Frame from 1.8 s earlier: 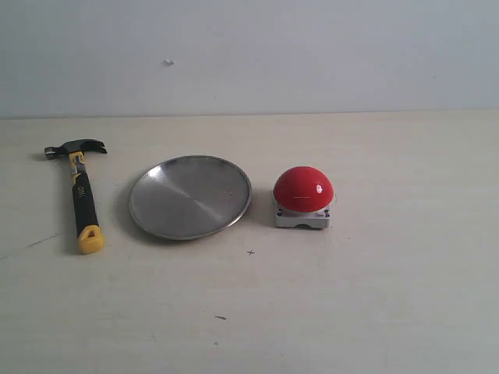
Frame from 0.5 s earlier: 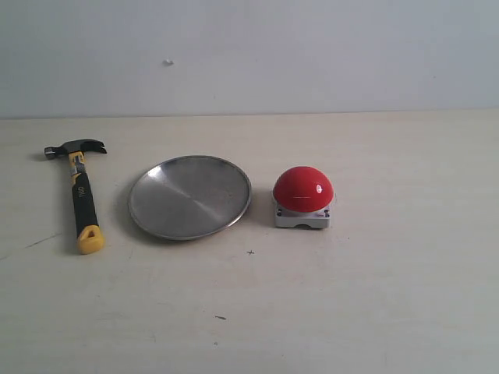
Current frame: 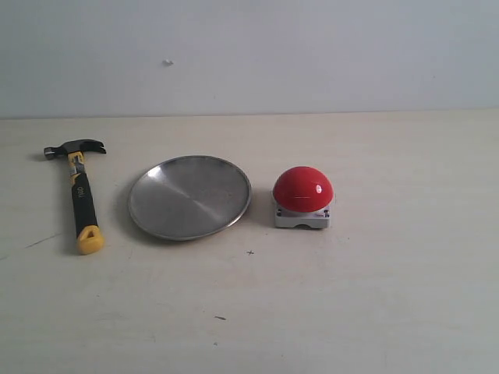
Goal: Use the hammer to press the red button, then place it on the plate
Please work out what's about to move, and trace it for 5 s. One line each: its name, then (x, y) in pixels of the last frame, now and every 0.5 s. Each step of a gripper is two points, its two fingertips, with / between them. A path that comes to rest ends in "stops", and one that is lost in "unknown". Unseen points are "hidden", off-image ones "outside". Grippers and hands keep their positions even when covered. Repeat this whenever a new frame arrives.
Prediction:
black and yellow claw hammer: (81, 193) (81, 193) (81, 193) (81, 193) (81, 193) (81, 193) (81, 193) (81, 193) (80, 194) (85, 144) (90, 94)
robot's left gripper: outside outside (54, 115)/(54, 115) (72, 130)/(73, 130) (71, 157)/(97, 147) (55, 164)/(83, 155) (68, 178)/(94, 168) (67, 181)/(93, 172) (70, 182)/(91, 174) (94, 155)/(110, 149) (84, 94)/(104, 93)

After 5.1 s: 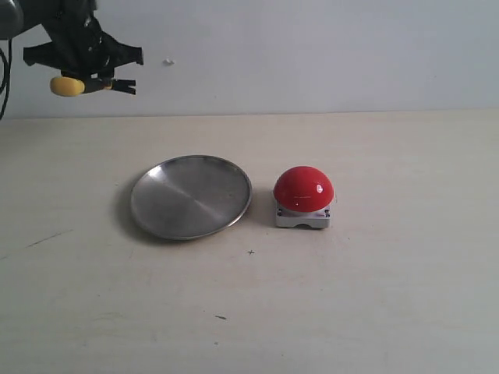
black and yellow claw hammer: (91, 85) (93, 62) (95, 88) (104, 104) (105, 99) (106, 93) (108, 102) (111, 111) stops
robot's left gripper: (89, 83)/(109, 83) (91, 54)/(113, 53) (115, 43)/(135, 39) (133, 51)/(152, 50) (123, 7)/(141, 1) (123, 44)/(140, 36) (129, 62)/(147, 56) (128, 61)/(148, 58) (129, 61)/(148, 58) (134, 62)/(153, 59) (139, 64)/(158, 62)
robot's right gripper: outside outside outside outside outside (481, 76)/(481, 77) (254, 156)/(262, 171) (101, 144)/(130, 162) (94, 130)/(125, 149) (70, 129)/(104, 146) (68, 127)/(101, 146)

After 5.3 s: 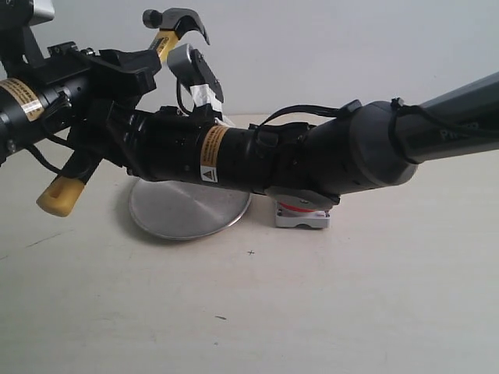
black and yellow claw hammer: (117, 110) (117, 109) (117, 109) (116, 115) (127, 125) (137, 115) (208, 105) (301, 142) (363, 190) (353, 168) (295, 151)
robot's left gripper: (142, 63)/(161, 61) (143, 63)/(162, 61) (143, 62)/(163, 60) (135, 59)/(167, 56) (77, 64)/(114, 57) (52, 74)/(52, 74) outside outside outside stops
robot's right gripper: (69, 128)/(90, 141) (70, 127)/(89, 140) (69, 127)/(88, 141) (69, 133)/(87, 147) (80, 157)/(100, 167) (128, 147)/(152, 148) (195, 132)/(219, 131) (287, 151)/(311, 149) (371, 257)/(396, 253) (341, 227)/(365, 223) (281, 151)/(304, 150)

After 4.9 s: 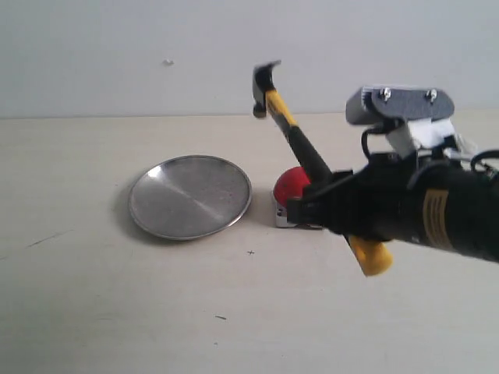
black and yellow claw hammer: (316, 166) (214, 93) (87, 72) (207, 143) (202, 169) (197, 185) (188, 186) (191, 188) (193, 192) stops
robot's right gripper: (302, 201)/(325, 199) (201, 132)/(223, 120) (85, 98)/(109, 86) (189, 166)/(207, 173) (179, 189)/(196, 196) (183, 207)/(199, 215) (171, 204)/(187, 211) (174, 208)/(190, 215) (165, 215)/(201, 225) (166, 184)/(204, 191) (261, 172)/(261, 172)

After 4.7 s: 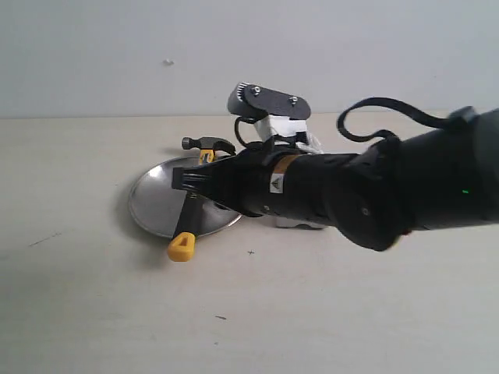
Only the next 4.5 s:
robot's right gripper: (202, 182)/(213, 183) (303, 197)/(303, 196) (332, 177)/(332, 177) (455, 150)/(456, 150) outside outside outside outside outside outside

